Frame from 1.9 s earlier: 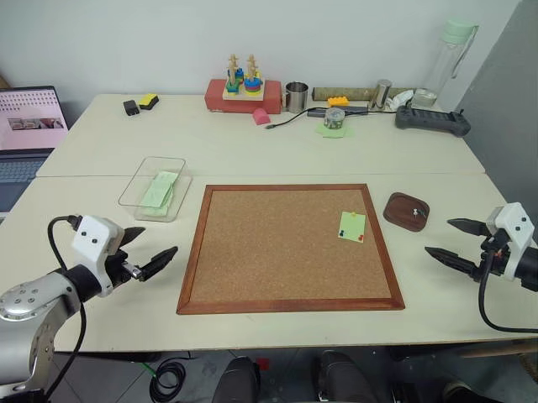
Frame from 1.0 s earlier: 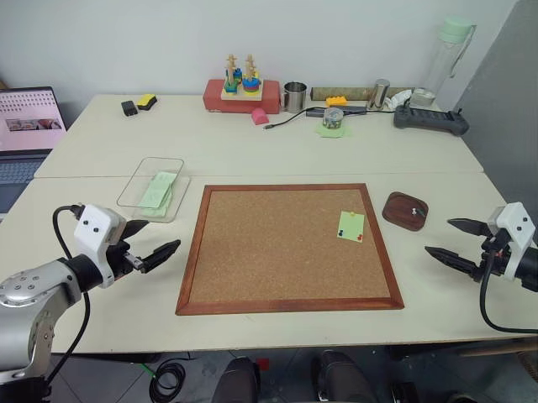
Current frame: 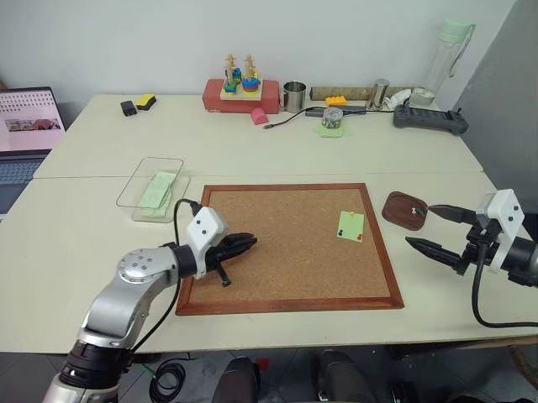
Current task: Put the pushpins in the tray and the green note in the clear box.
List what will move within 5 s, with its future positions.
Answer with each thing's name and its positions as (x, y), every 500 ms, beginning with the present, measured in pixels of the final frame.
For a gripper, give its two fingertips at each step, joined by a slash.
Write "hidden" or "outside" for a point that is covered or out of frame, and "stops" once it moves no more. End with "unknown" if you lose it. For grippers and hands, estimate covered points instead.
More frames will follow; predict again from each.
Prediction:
yellow pushpin: (353, 214) (353, 214) (353, 214) (353, 214) (353, 214) (353, 213) (353, 207) (353, 202) (364, 196) (391, 204) hidden
left gripper: (254, 235)/(257, 240) (262, 237)/(264, 241) (269, 239)/(272, 242) stops
right gripper: (428, 207)/(405, 238) (402, 206)/(384, 231) (377, 204)/(363, 223) (356, 204)/(346, 216) (352, 202)/(348, 208) (351, 197)/(350, 200) (351, 197)/(349, 200) (351, 197)/(349, 200) (363, 195)/(360, 199) (391, 203)/(388, 206) (396, 207)/(384, 217)

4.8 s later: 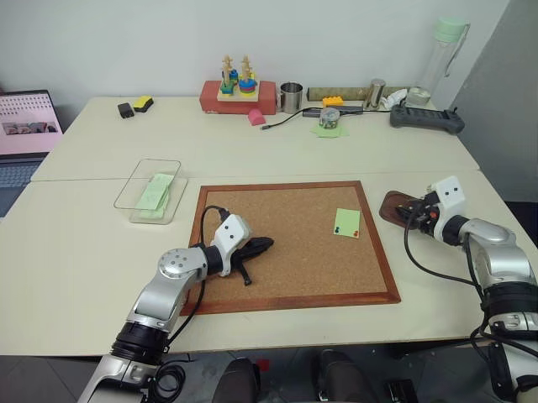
yellow pushpin: hidden hidden hidden hidden hidden (399, 207) hidden hidden (412, 206) stops
red pushpin: (356, 233) (356, 233) (356, 233) (356, 233) (359, 223) (381, 209) (406, 206) (393, 196) stops
right gripper: (407, 201)/(395, 208) (379, 214)/(367, 229) (363, 223)/(354, 236) (354, 229)/(352, 233) (359, 220)/(357, 223) (381, 206)/(379, 209) (409, 195)/(398, 200) (380, 203)/(364, 218) (348, 214)/(336, 232) (338, 217)/(329, 231) (333, 221)/(328, 229)

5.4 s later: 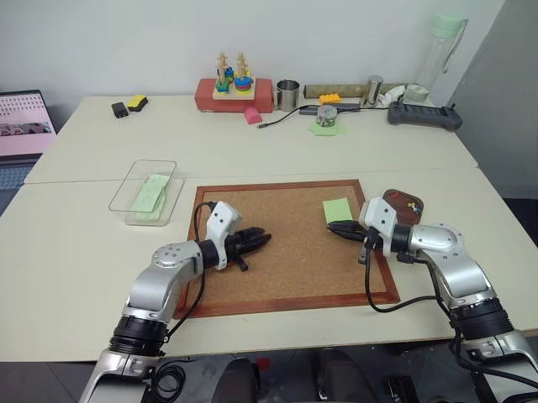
dark blue pushpin: (330, 227) (320, 228) (308, 231) (308, 230) (308, 230) (308, 229) hidden hidden hidden hidden hidden
green note: (338, 212) (327, 209) (314, 208) (311, 213) (308, 218) (304, 223) (290, 205) (280, 199) (249, 185) (172, 171) (142, 173)
left gripper: (265, 230)/(272, 236) (290, 216)/(300, 221) (318, 210)/(321, 212) (315, 209)/(318, 211) (312, 208)/(314, 210) (308, 207)/(311, 209) (291, 188)/(293, 190) (281, 182)/(283, 183) (250, 166)/(252, 169) (170, 154)/(173, 156) (137, 160)/(142, 164)
right gripper: (329, 224)/(327, 228) (319, 226)/(317, 230) (306, 228)/(305, 233) (306, 228)/(305, 232) (307, 227)/(305, 231) (307, 227)/(305, 231) (400, 202)/(397, 204) (401, 199)/(393, 206) (385, 170)/(362, 196) (341, 174)/(327, 208) (337, 181)/(328, 218)

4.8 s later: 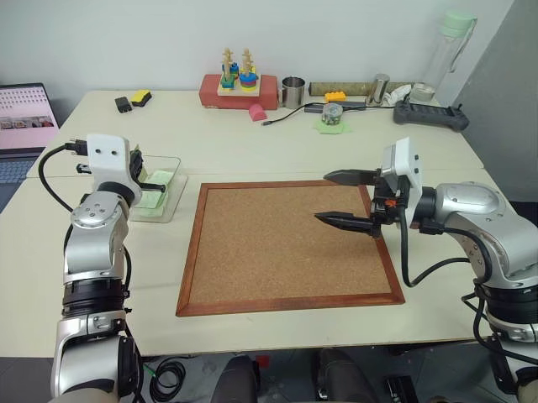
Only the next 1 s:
green note: (139, 167) (146, 181) (153, 194)
left gripper: (135, 150)/(139, 151) (138, 174)/(148, 183) (142, 199)/(157, 215)
right gripper: (323, 177)/(314, 215) (358, 186)/(349, 222) (394, 195)/(384, 229)

